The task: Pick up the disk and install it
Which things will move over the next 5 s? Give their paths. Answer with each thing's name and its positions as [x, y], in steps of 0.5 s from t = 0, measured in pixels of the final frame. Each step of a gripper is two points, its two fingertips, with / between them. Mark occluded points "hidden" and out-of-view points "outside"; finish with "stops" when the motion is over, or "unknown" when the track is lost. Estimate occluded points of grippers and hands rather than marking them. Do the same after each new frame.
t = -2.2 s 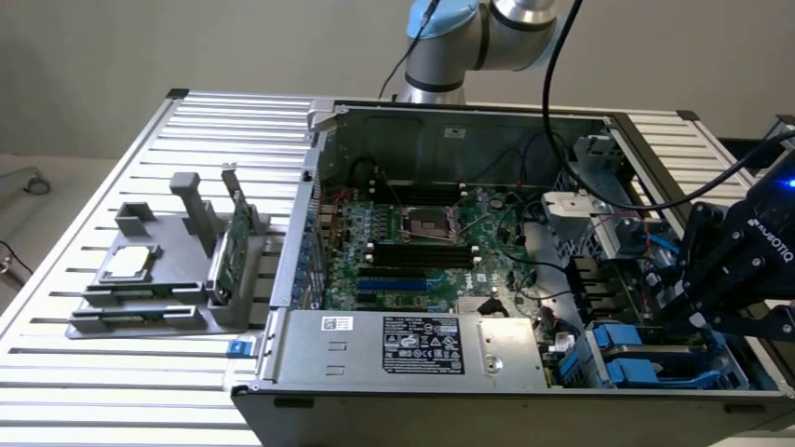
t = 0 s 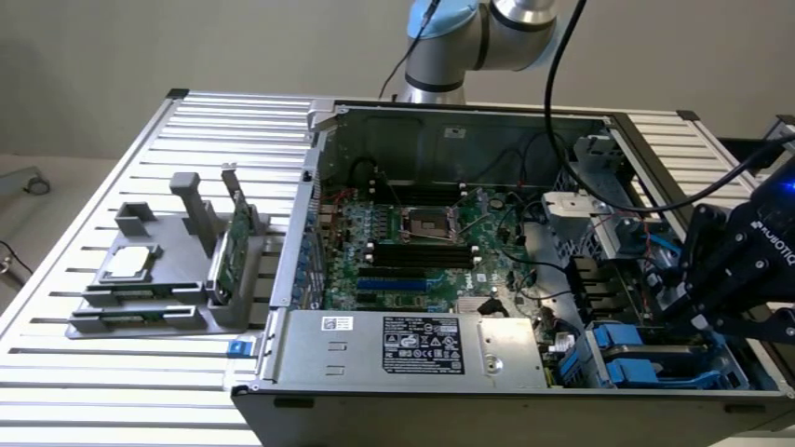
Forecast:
gripper: [678, 330]/[674, 323] [679, 332]/[675, 325] [678, 335]/[674, 327] [678, 336]/[674, 329] [678, 336]/[674, 329] [680, 334]/[676, 327] [681, 333]/[677, 326] [682, 332]/[678, 325] [683, 334]/[679, 327] [685, 340]/[677, 324] [689, 347]/[675, 318]

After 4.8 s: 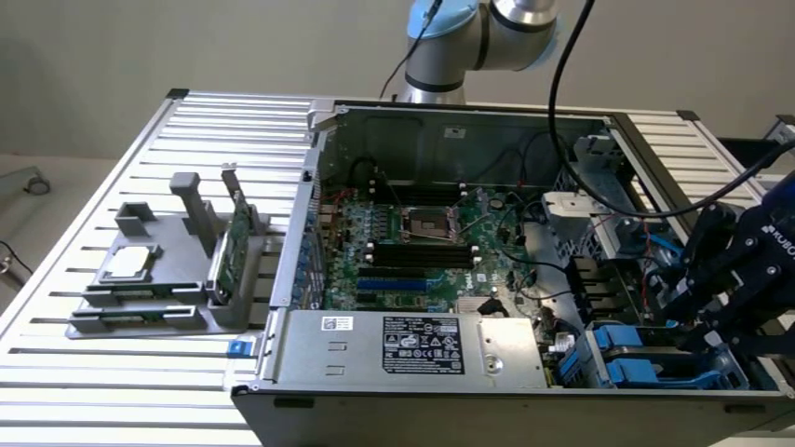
gripper: [688, 344]/[675, 320] [689, 347]/[675, 319] [687, 344]/[677, 323] [683, 336]/[681, 332] [683, 335]/[682, 334] [682, 336]/[682, 335] [681, 338]/[680, 337] [681, 338]/[680, 337] [684, 336]/[684, 335] [689, 332]/[689, 331] [697, 325]/[696, 325]

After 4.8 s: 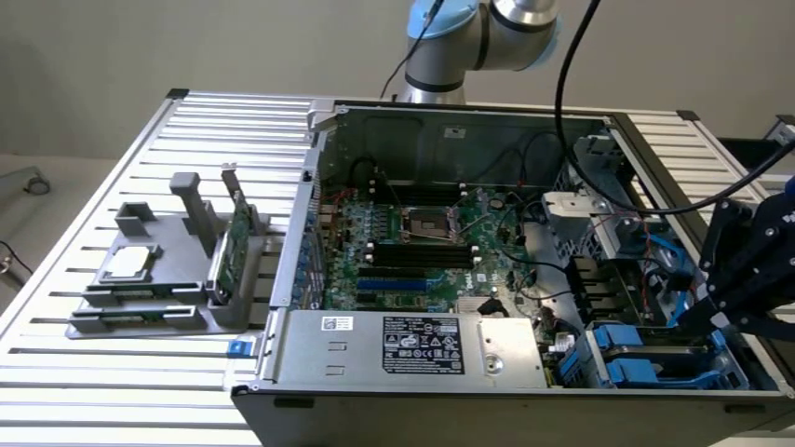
gripper: [693, 328]/[693, 327] [702, 320]/[702, 320] [705, 317]/[705, 317] [689, 319]/[689, 318] [670, 318]/[669, 318] [648, 317]/[647, 317] [641, 317]/[641, 316] [641, 317]/[641, 316] [642, 317]/[641, 317] [642, 317]/[641, 317] [636, 306]/[636, 306]

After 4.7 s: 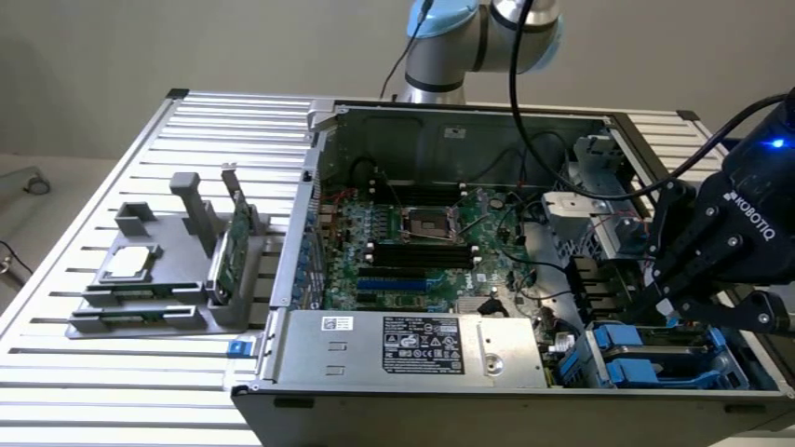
gripper: [640, 316]/[640, 315] [634, 301]/[633, 300] [631, 293]/[628, 286] [633, 283]/[626, 269] [643, 277]/[636, 263] [649, 278]/[638, 257] [656, 279]/[645, 258] [665, 282]/[653, 262] [674, 287]/[662, 267] stops

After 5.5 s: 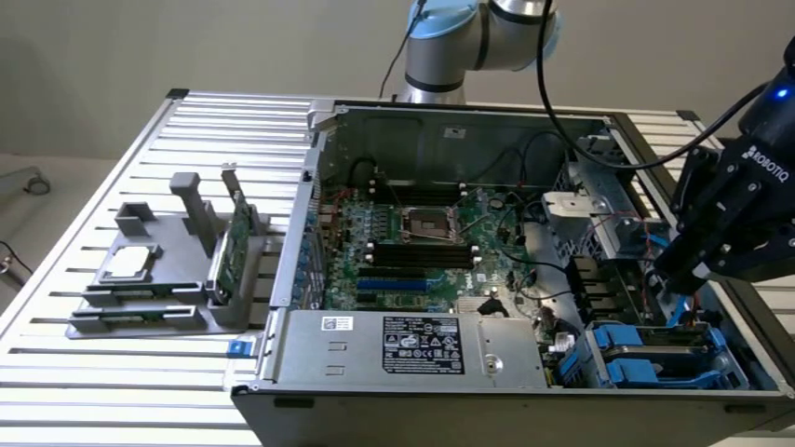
gripper: [680, 290]/[668, 271] [678, 287]/[672, 278] [676, 287]/[673, 281] [674, 291]/[671, 285] [674, 296]/[670, 290] [673, 308]/[670, 302] [666, 314]/[662, 308] [662, 314]/[659, 308] stops

